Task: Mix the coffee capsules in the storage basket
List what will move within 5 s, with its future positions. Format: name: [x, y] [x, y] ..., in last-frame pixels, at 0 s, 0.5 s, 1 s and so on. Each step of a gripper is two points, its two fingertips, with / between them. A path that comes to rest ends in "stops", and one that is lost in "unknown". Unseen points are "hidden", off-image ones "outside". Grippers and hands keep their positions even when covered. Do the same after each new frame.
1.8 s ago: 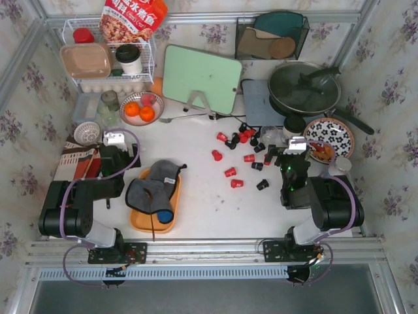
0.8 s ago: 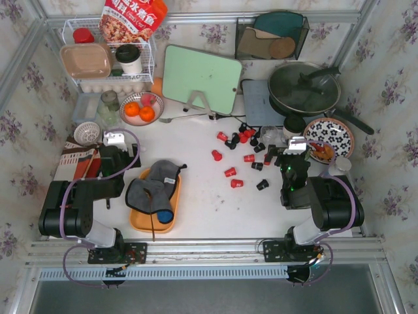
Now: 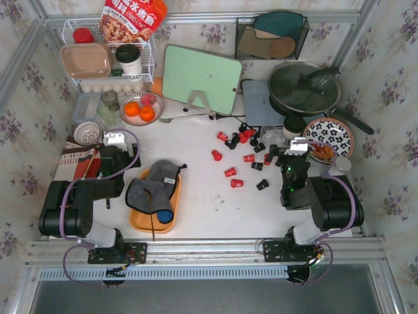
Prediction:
copper spoon: [151, 215] [151, 215] [151, 215] [151, 215] [151, 215] [151, 215] [151, 215] [150, 208] [153, 186] [142, 156] [149, 129]
robot's left gripper: [116, 156]/[137, 154] [113, 149]/[135, 148] [97, 136]/[119, 127] [100, 168]/[122, 154] [129, 200]/[142, 197] [143, 214]/[152, 211] [149, 215]/[154, 214] [152, 206]/[152, 206] [157, 188]/[157, 188] [121, 156]/[121, 156] [156, 130]/[156, 130]
robot's right gripper: [271, 145]/[293, 146] [272, 145]/[293, 146] [278, 137]/[301, 141] [281, 138]/[303, 144] [280, 138]/[302, 144] [279, 139]/[300, 145] [278, 139]/[299, 145] [278, 138]/[299, 144] [276, 140]/[297, 146] stops

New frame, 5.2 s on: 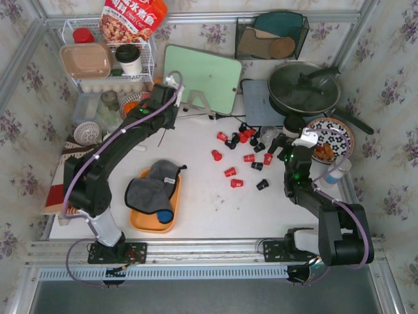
copper spoon: [171, 118] hidden [189, 121] stops
grey and blue oven mitt: [155, 190] [155, 190] [155, 190] [155, 190] [155, 190] [155, 190] [155, 190] [155, 190] [155, 190] [155, 189] [158, 175]
robot's left gripper: [170, 121]/[170, 121] [187, 124]/[187, 124] [189, 117]/[190, 123] [188, 108]/[192, 120] [171, 103]/[185, 114] [143, 149]/[161, 152] [141, 177]/[158, 178] [147, 188]/[159, 188] [147, 185]/[157, 186] [146, 177]/[158, 178] [150, 162]/[150, 162]

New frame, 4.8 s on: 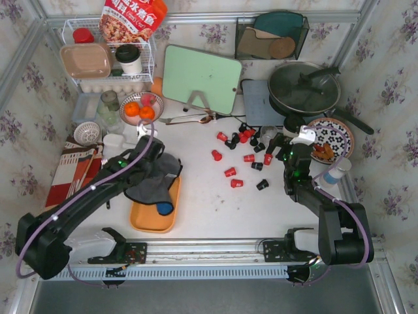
grey and blue oven mitt: [154, 182] [166, 162] [194, 151] [199, 157] [204, 163] [210, 171] [236, 172] [280, 179] [302, 192] [310, 195] [315, 196]
robot's left gripper: [151, 169]/[151, 169] [161, 150]/[161, 150] [189, 139]/[189, 139] [199, 146]/[199, 146] [207, 156]/[207, 156] [188, 149]/[199, 161] [148, 153]/[170, 166] [133, 153]/[158, 163] stops
robot's right gripper: [272, 139]/[292, 144] [266, 134]/[287, 136] [208, 158]/[224, 136] [187, 165]/[201, 141] [191, 169]/[200, 152] [201, 167]/[202, 165] [224, 160]/[226, 159] [291, 162]/[293, 163] [315, 183]/[316, 184] [323, 186]/[324, 188] [330, 185]/[332, 189]

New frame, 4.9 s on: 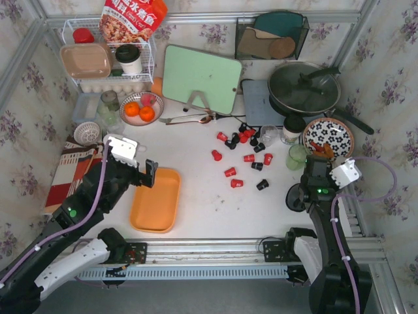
grey and blue oven mitt: [314, 195] [318, 201] stops
robot's left gripper: [132, 153]/[158, 163] [131, 153]/[156, 163] [130, 153]/[155, 163] [130, 153]/[156, 163] [131, 152]/[156, 162] [133, 153]/[158, 163] [140, 156]/[164, 165] [137, 178]/[154, 179] [128, 198]/[142, 195] [132, 199]/[138, 198] [136, 200]/[138, 199]
robot's right gripper: [327, 185]/[329, 188] [333, 185]/[342, 202] [344, 170]/[356, 194] [337, 154]/[357, 175] [320, 138]/[342, 154] [268, 134]/[293, 135] [255, 130]/[280, 127] [230, 158]/[247, 146] [223, 170]/[237, 154] stops

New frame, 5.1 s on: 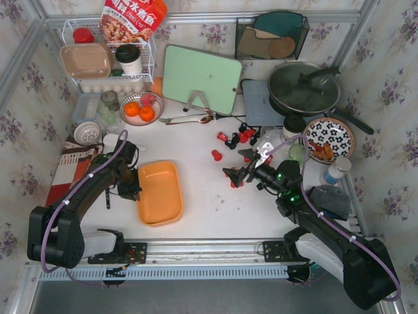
orange storage basket: [159, 193] [165, 166] [173, 146] [171, 149] [172, 154] stops
robot's left gripper: [139, 200]/[139, 200] [145, 170]/[145, 170] [155, 141]/[155, 141] [154, 141]/[154, 141] [150, 137]/[162, 141] [144, 134]/[160, 136] [136, 146]/[154, 147] [133, 139]/[151, 139] stops
robot's right gripper: [223, 168]/[237, 151] [223, 167]/[238, 151] [224, 165]/[240, 150] [225, 166]/[241, 150] [225, 164]/[242, 150] [228, 161]/[247, 151] [220, 170]/[237, 161] [221, 174]/[236, 167] [224, 174]/[235, 169] [224, 171]/[234, 167] [201, 159]/[210, 154]

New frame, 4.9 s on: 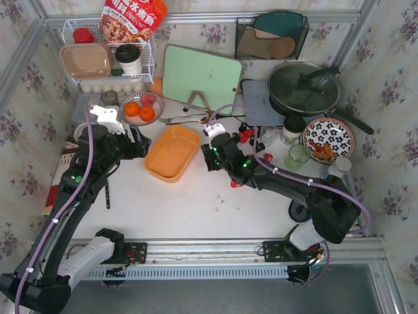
red coffee capsule: [236, 183] [236, 183] [236, 183] [236, 183] hidden hidden hidden hidden hidden hidden [212, 160]
robot's right gripper: [205, 159]/[215, 154] [171, 159]/[178, 152] [168, 165]/[175, 159] [167, 165]/[178, 156] [187, 155]/[202, 147] [219, 162]/[240, 159] [230, 181]/[248, 180] [230, 180]/[246, 180] [230, 181]/[243, 180] [230, 180]/[240, 179] [202, 155]/[211, 153]

